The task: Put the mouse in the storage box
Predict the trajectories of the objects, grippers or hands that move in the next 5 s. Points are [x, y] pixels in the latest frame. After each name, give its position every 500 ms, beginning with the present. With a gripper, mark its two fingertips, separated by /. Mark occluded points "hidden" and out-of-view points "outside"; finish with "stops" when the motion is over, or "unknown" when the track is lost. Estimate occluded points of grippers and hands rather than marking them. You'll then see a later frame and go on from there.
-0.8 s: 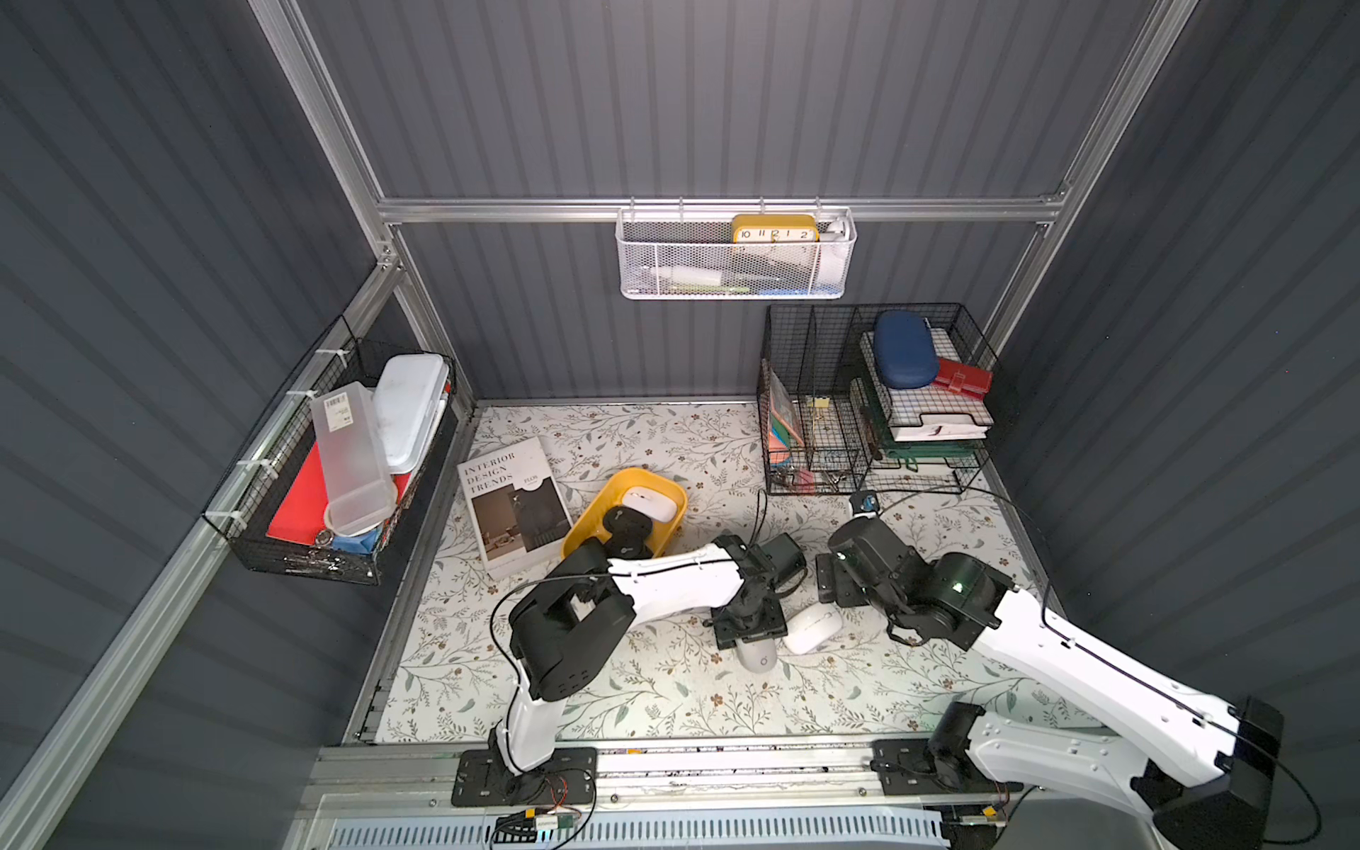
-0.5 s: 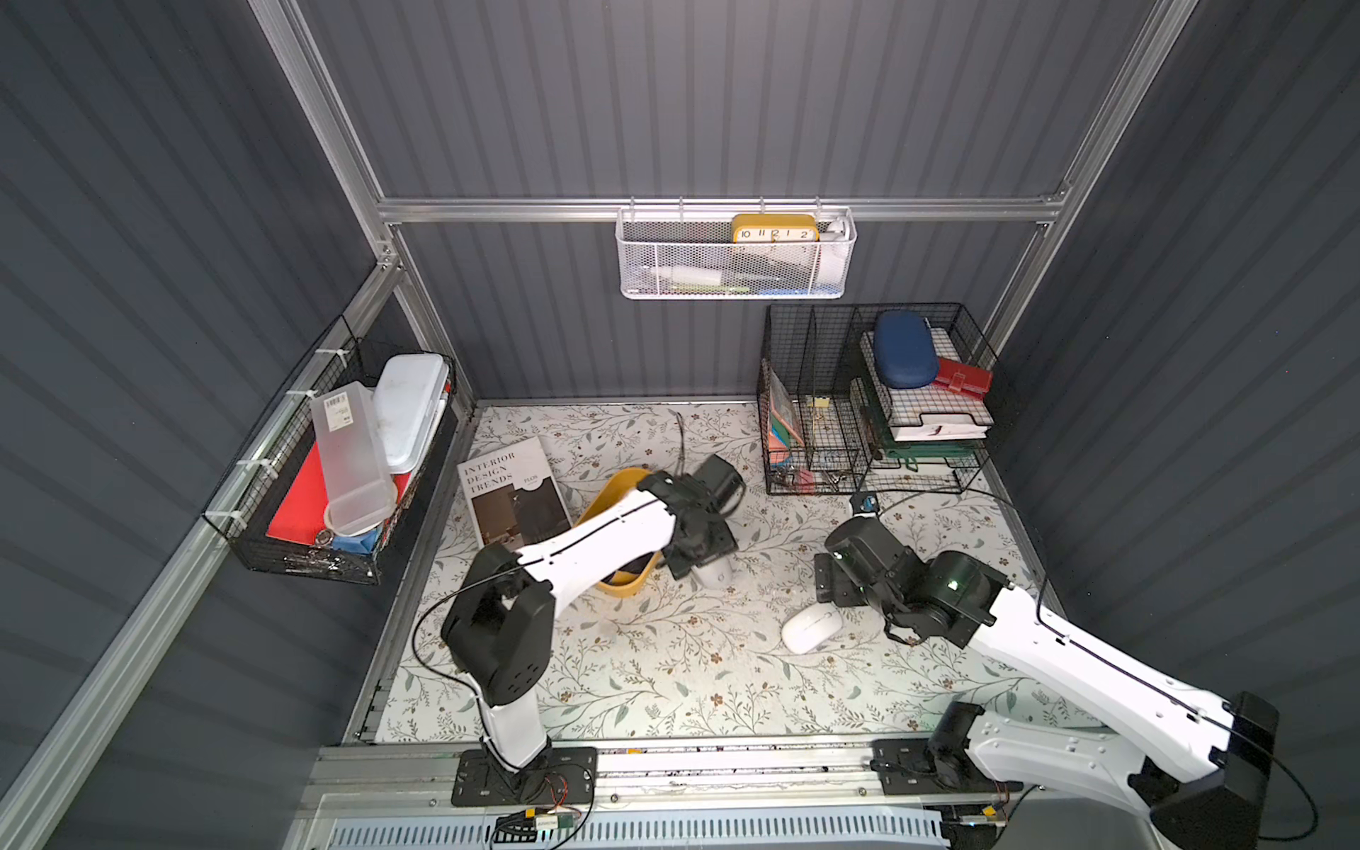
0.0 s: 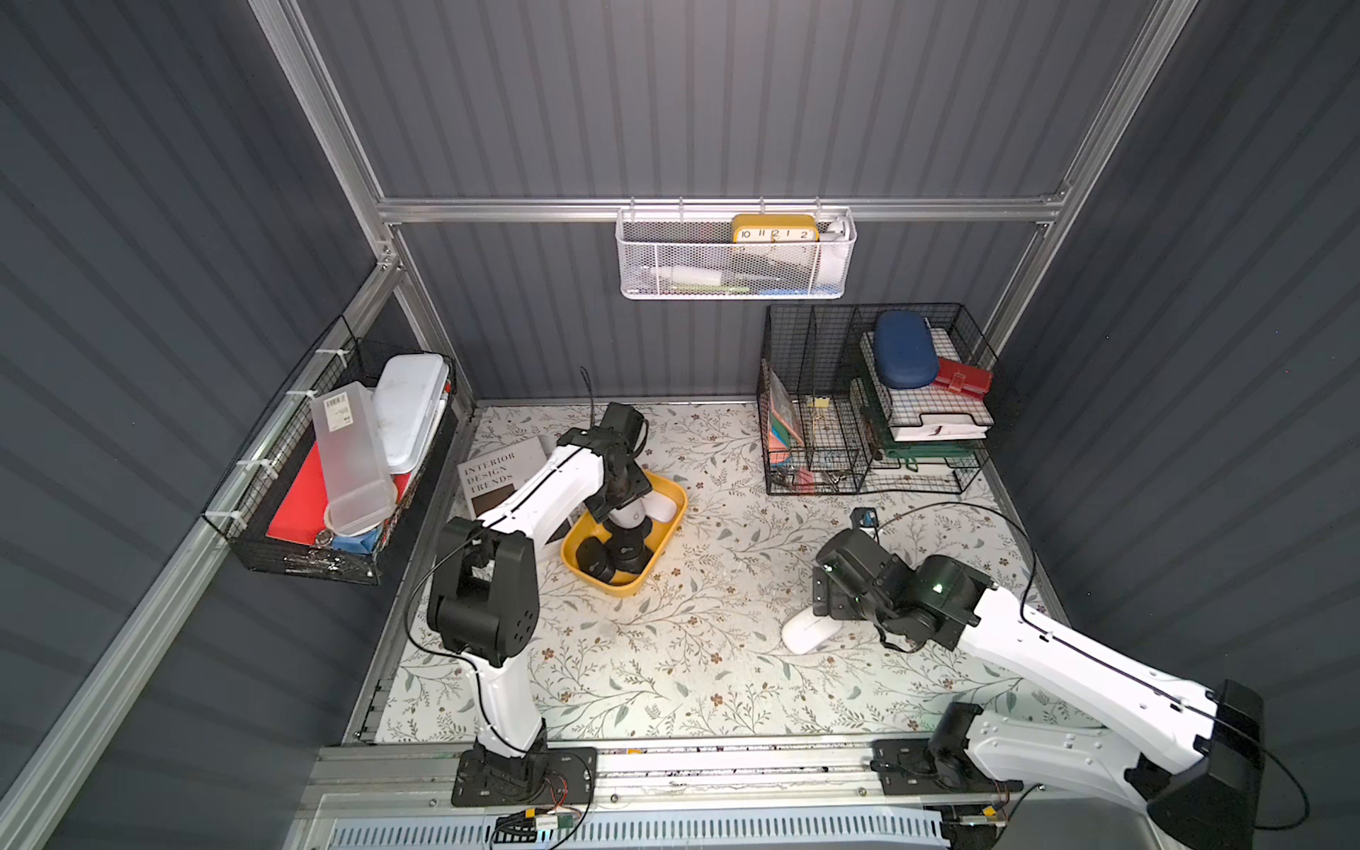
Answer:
white computer mouse: [812, 627] [812, 627] [812, 627] [812, 627] [812, 627] [812, 627] [812, 625] hidden hidden [635, 546] [634, 543]
robot's left gripper: [608, 510]/[637, 492] [607, 516]/[645, 495] [588, 485]/[633, 455] [555, 491]/[600, 456] [557, 507]/[601, 471] [559, 507]/[602, 471] [559, 510]/[602, 475] [536, 501]/[579, 462] [504, 506]/[542, 460] stops
robot's right gripper: [815, 583]/[871, 582] [817, 592]/[873, 594] [819, 597]/[876, 607] [793, 614]/[845, 631] [786, 612]/[830, 640] [779, 607]/[818, 638] [784, 610]/[811, 632] [751, 556]/[784, 569] [652, 520]/[685, 512] [623, 525]/[653, 510] [620, 527]/[650, 511]

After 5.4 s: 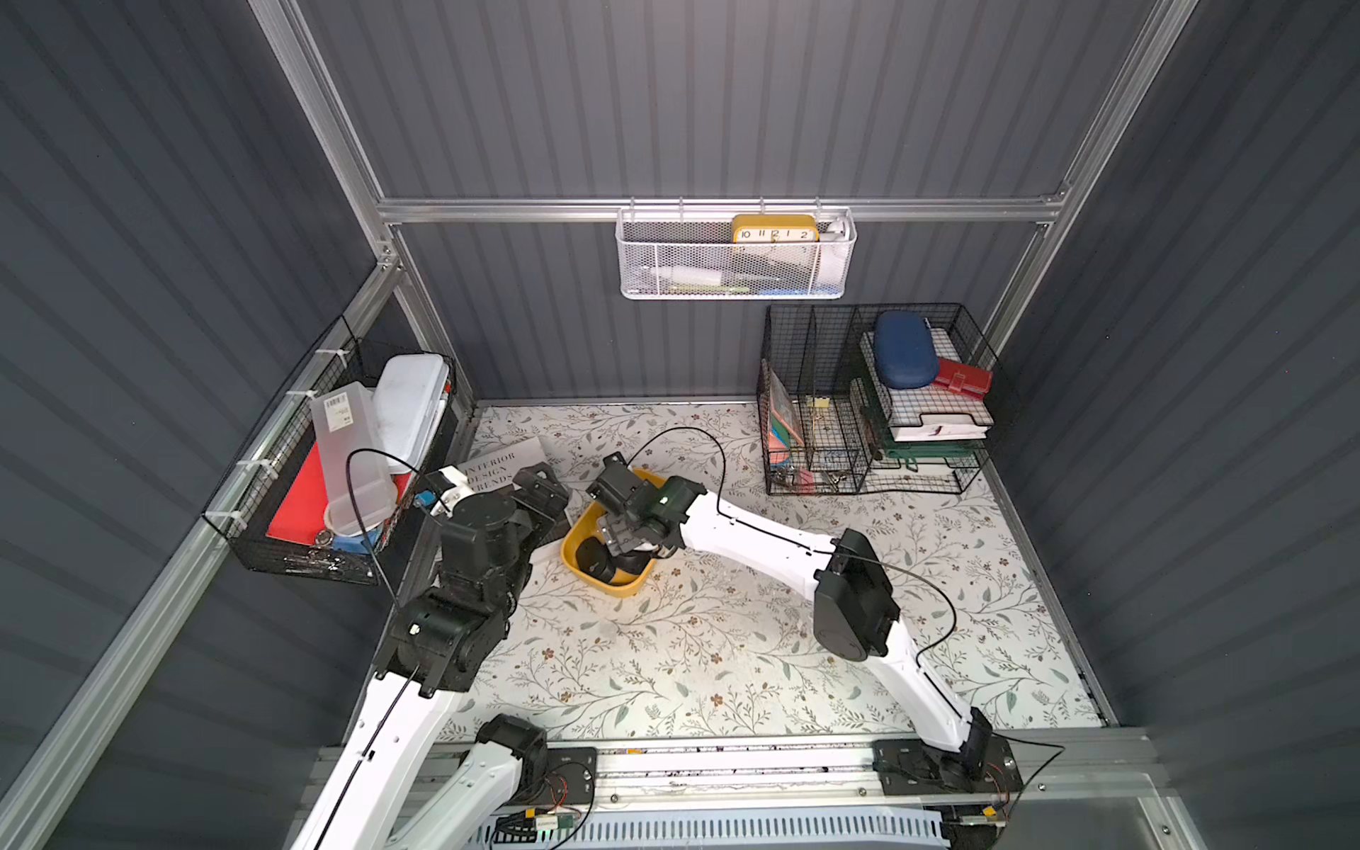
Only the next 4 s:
robot's left gripper: [508, 514]/[545, 468] [507, 511]/[543, 465] [511, 505]/[548, 461] [535, 519]/[570, 478] [522, 455]/[572, 426] [467, 493]/[519, 469] [494, 500]/[543, 485] [488, 481]/[537, 467] [488, 482]/[538, 468]
robot's right gripper: [611, 523]/[652, 501] [653, 488]/[708, 463] [783, 533]/[843, 519] [809, 550]/[869, 543] [865, 491]/[928, 502] [894, 498]/[953, 512] [897, 502]/[953, 515] [880, 507]/[933, 514] [887, 501]/[939, 511]

